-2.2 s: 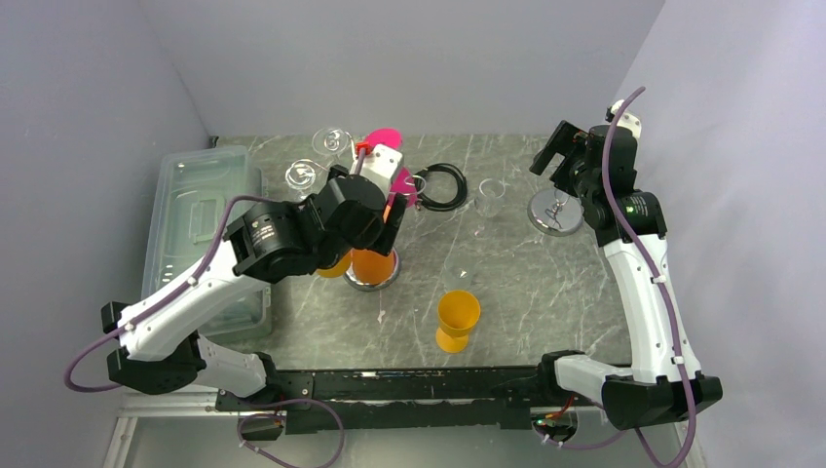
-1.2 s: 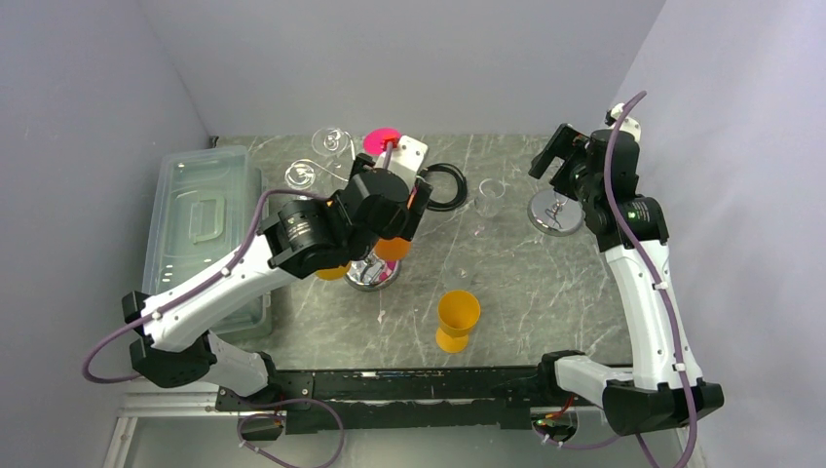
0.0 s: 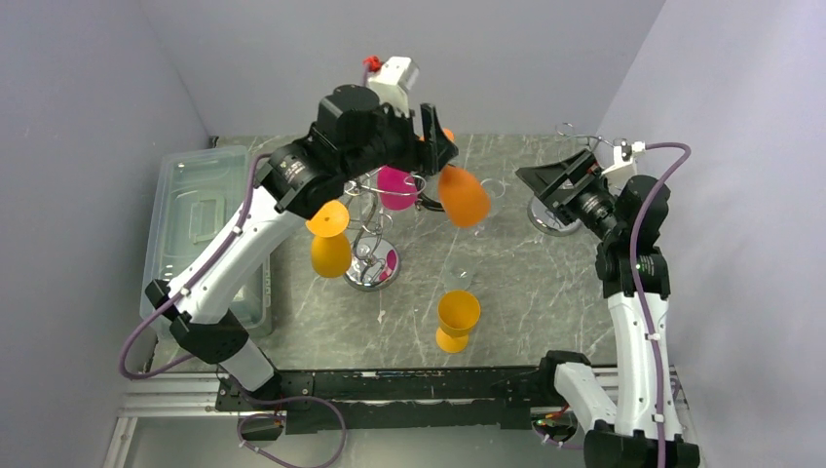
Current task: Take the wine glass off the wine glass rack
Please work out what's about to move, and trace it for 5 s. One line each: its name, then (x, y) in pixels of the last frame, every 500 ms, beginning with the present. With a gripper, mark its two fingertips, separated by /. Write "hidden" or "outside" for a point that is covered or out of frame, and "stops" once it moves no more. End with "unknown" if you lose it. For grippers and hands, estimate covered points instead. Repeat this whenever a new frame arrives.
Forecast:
orange wine glass: (460, 185) (469, 151) (475, 146) (488, 153) (526, 163) (535, 213) (527, 236) (512, 239) (502, 240) (496, 240) (496, 240)
robot's left gripper: (423, 142)/(455, 150) (420, 110)/(445, 105) (427, 111)/(447, 101) (423, 121)/(443, 105) (406, 114)/(432, 109) (384, 121)/(419, 131) (355, 114)/(396, 127) (344, 113)/(387, 126) (339, 113)/(383, 126) (337, 115)/(381, 128) (333, 122)/(378, 136)
robot's right gripper: (519, 170)/(535, 189) (510, 160)/(512, 175) (490, 156)/(489, 164) (493, 148)/(493, 148) (530, 139)/(530, 139) (535, 201)/(535, 201) (510, 233)/(510, 233) (498, 234)/(498, 234) (486, 235)/(487, 235) (477, 230)/(488, 230) (473, 218)/(499, 219)

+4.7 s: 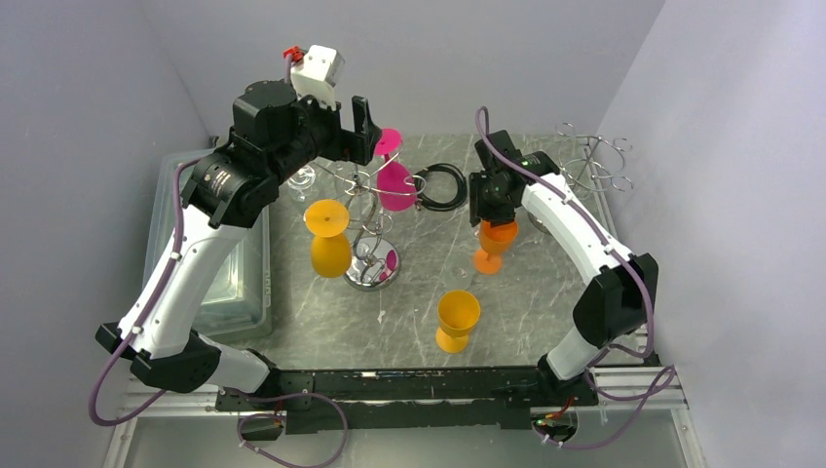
robot's left gripper: (336, 118)/(380, 132) (346, 115)/(390, 128) (330, 118)/(375, 128) (354, 111)/(397, 122) (369, 120)/(410, 130) (366, 126)/(406, 131) (367, 132)/(406, 134) (369, 136)/(408, 137) (373, 137)/(405, 138) (375, 135)/(407, 137) (379, 128)/(411, 132)
robot's right gripper: (474, 224)/(491, 224) (475, 210)/(509, 212) (475, 204)/(511, 207) (475, 205)/(511, 208) (476, 209)/(512, 212) stops

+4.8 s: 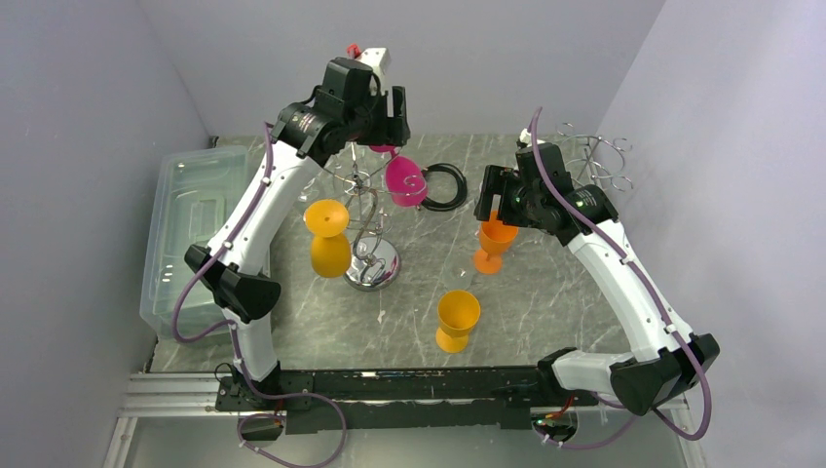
pink wine glass: (400, 171) (408, 168) (407, 169) (399, 170) (392, 170) (387, 166) (383, 160) (384, 152) (404, 139) (431, 142) (443, 138)
robot's left gripper: (376, 133)/(409, 135) (385, 129)/(417, 135) (385, 132)/(418, 137) (378, 132)/(411, 138) (370, 134)/(404, 140) (364, 132)/(399, 138) (361, 127)/(395, 134) (365, 116)/(399, 123) (382, 101)/(416, 108) (402, 104)/(433, 107) (404, 95)/(432, 92)
robot's right gripper: (477, 212)/(513, 217) (477, 212)/(513, 217) (477, 212)/(513, 217) (477, 212)/(512, 217) (476, 212)/(512, 217) (476, 212)/(512, 217) (476, 212)/(512, 217) (477, 208)/(512, 214) (480, 180)/(515, 189) (485, 152)/(509, 165) (475, 157)/(490, 170)

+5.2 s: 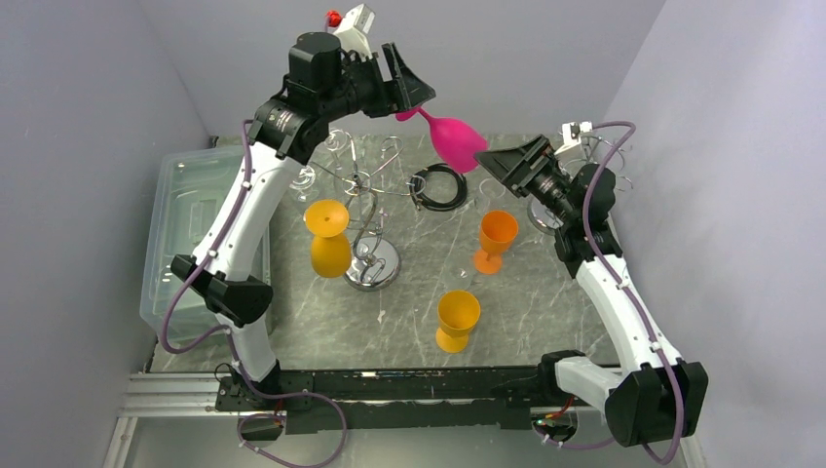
pink wine glass: (448, 137) (452, 137) (461, 137) (472, 136) (505, 150) (545, 204) (559, 250) (557, 264) (542, 247) stops
robot's left gripper: (406, 97)/(432, 92) (405, 100)/(424, 89) (413, 104)/(429, 91) (408, 108)/(429, 94) (392, 104)/(418, 103) (400, 121)/(431, 135) (407, 140)/(439, 158) (396, 148)/(432, 169) (381, 144)/(419, 167) stops
robot's right gripper: (476, 153)/(488, 163) (480, 142)/(481, 148) (478, 143)/(476, 146) (483, 140)/(483, 140) (513, 139)/(513, 139) (548, 205)/(548, 205) (553, 259)/(554, 259) (542, 253)/(542, 253) (527, 237)/(527, 237) (527, 234)/(530, 235) (528, 221)/(535, 224)

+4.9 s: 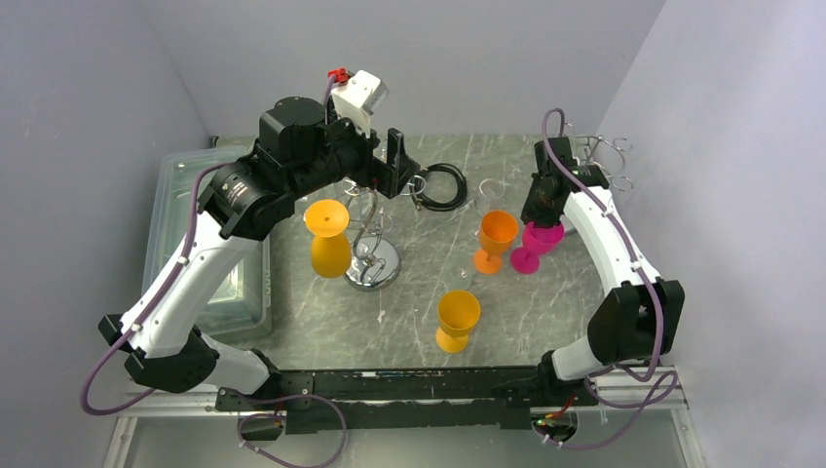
clear champagne flute: (341, 178) (341, 178) (341, 178) (341, 178) (341, 178) (341, 178) (341, 178) (343, 177) (346, 175) (353, 173) (358, 173)
robot's left gripper: (380, 143)/(418, 166) (376, 140)/(415, 163) (336, 122)/(384, 137) (302, 121)/(347, 125) (311, 129)/(354, 134) (310, 132)/(352, 137) (310, 137)/(347, 140) (316, 138)/(347, 140) (317, 134)/(349, 136) (322, 128)/(353, 130) (328, 127)/(359, 130)
robot's right gripper: (528, 222)/(535, 225) (531, 213)/(541, 217) (528, 196)/(557, 207) (515, 181)/(549, 193) (512, 178)/(545, 189) stops

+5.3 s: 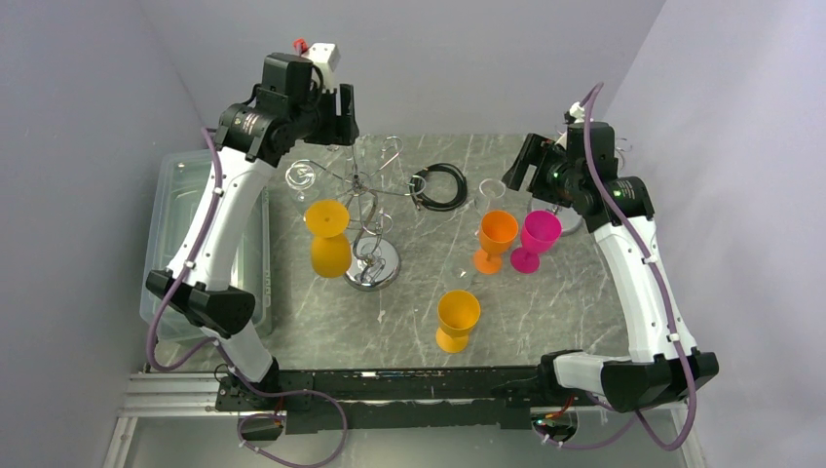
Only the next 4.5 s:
clear champagne flute: (359, 173) (354, 176) (337, 180) (321, 175) (324, 146) (364, 140) (405, 135) (433, 132) (443, 134) (446, 134)
robot's left gripper: (326, 129)/(357, 132) (323, 131)/(355, 135) (309, 138)/(342, 141) (294, 132)/(328, 133) (294, 107)/(327, 106) (324, 92)/(355, 92) (369, 90)/(399, 92) (391, 91)/(418, 90) (393, 92)/(416, 86) (395, 91)/(416, 82)
robot's right gripper: (505, 178)/(538, 189) (499, 179)/(532, 190) (495, 181)/(529, 191) (492, 181)/(525, 190) (490, 175)/(523, 185) (486, 162)/(518, 173) (476, 154)/(506, 165) (461, 163)/(486, 177) (462, 158)/(481, 173) (466, 150)/(479, 162)

